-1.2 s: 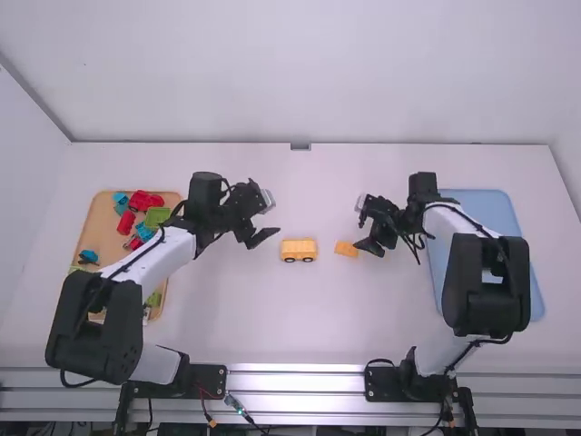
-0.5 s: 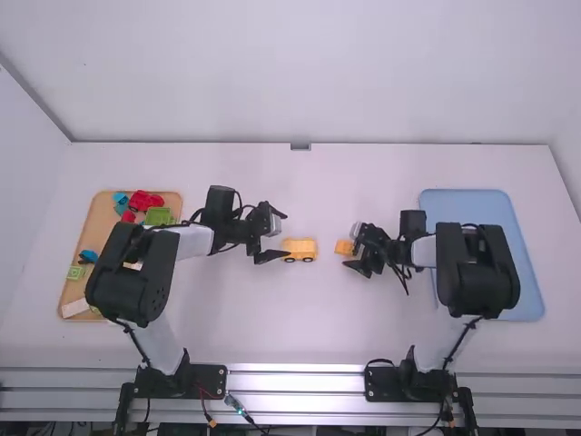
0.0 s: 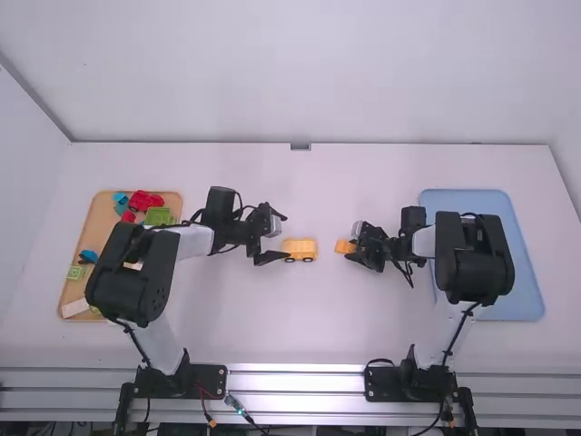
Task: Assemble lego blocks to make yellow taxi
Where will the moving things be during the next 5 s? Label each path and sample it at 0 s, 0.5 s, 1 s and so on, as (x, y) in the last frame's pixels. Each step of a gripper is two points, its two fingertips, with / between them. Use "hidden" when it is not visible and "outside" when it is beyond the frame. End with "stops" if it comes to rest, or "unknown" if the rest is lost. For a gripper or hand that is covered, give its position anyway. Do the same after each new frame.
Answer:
small yellow lego brick: (346, 247) (339, 248) (320, 243) (306, 243) stops
robot's left gripper: (287, 219)/(290, 254) (290, 230)/(291, 265) (298, 236)/(299, 267) (299, 242)/(300, 259) (299, 242)/(300, 260) (299, 241)/(300, 259) (297, 240)/(298, 258) (297, 239)/(298, 257) (298, 240)/(299, 258) (298, 236)/(300, 264) (285, 229)/(290, 261)
robot's right gripper: (346, 255)/(349, 244) (339, 254)/(341, 246) (319, 246)/(319, 237) (303, 246)/(302, 237) (302, 249)/(302, 240) (300, 249)/(300, 240) (298, 249)/(298, 240) (297, 248)/(297, 239) (297, 255)/(296, 238) (310, 245)/(311, 212) (309, 256)/(311, 225)

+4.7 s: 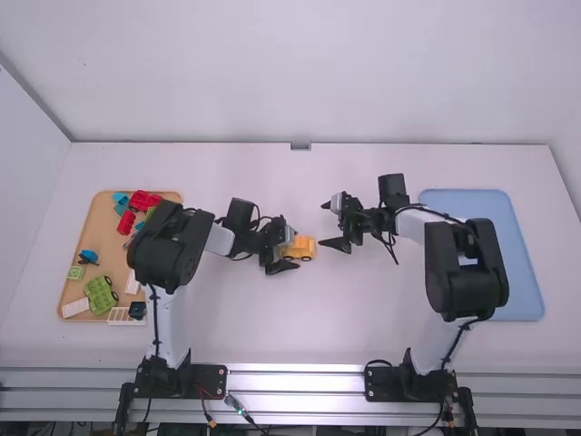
yellow toy car base with wheels: (297, 249) (297, 249) (345, 234) (394, 219) (442, 204) (460, 229) (461, 251) (461, 251) hidden hidden (461, 251)
small yellow lego brick: (301, 242) (301, 242) hidden hidden hidden hidden hidden (468, 247) hidden hidden (468, 247)
robot's left gripper: (297, 234)/(299, 266) (269, 204)/(279, 238) (225, 188)/(249, 210) (209, 188)/(240, 201) (203, 183)/(237, 194) (203, 183)/(237, 193) (203, 181)/(236, 192) (190, 157)/(229, 170) (189, 185)/(221, 192) (178, 223)/(199, 224) (189, 255)/(195, 255)
robot's right gripper: (319, 242)/(322, 208) (298, 259)/(300, 228) (285, 257)/(287, 241) (323, 239)/(329, 222) (431, 209)/(451, 204) (453, 232)/(479, 234) (441, 231)/(478, 234) (419, 180)/(463, 173) (409, 174)/(448, 167) (421, 188)/(446, 188) (421, 229)/(428, 230)

